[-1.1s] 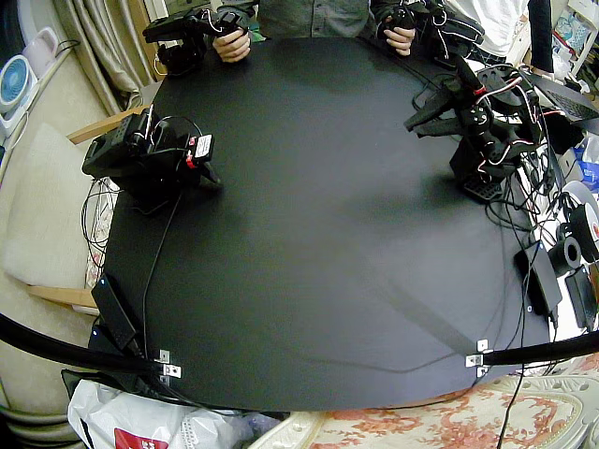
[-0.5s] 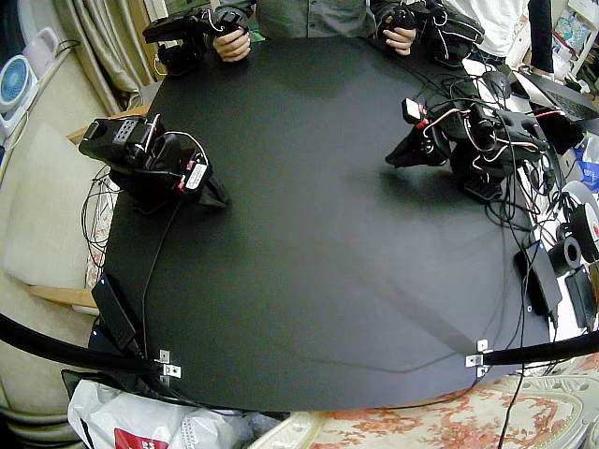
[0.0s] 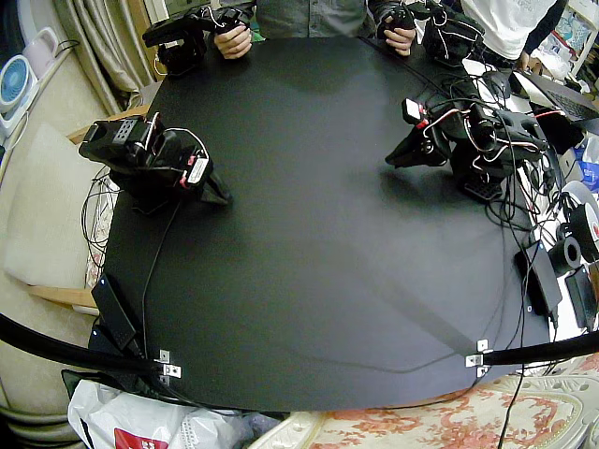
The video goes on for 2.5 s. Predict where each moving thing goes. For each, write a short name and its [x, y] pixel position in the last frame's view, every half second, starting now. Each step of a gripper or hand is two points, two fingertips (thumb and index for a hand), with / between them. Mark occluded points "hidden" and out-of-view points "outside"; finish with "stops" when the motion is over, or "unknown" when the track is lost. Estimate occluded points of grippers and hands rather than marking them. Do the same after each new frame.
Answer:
right gripper: [386, 160]/[394, 166] [382, 156]/[390, 162] [364, 135]/[372, 142] [343, 109]/[351, 118] [353, 112]/[361, 120] [364, 115]/[371, 123]
operator hand on the right: [390, 22]/[395, 29] [390, 20]/[394, 25] [385, 5]/[390, 3] outside outside [397, 7]/[398, 8]
hand with navy sleeve: [518, 67]/[529, 72] [326, 87]/[332, 151] [314, 92]/[321, 159] [306, 80]/[312, 152] [311, 67]/[314, 115] [315, 54]/[316, 78]

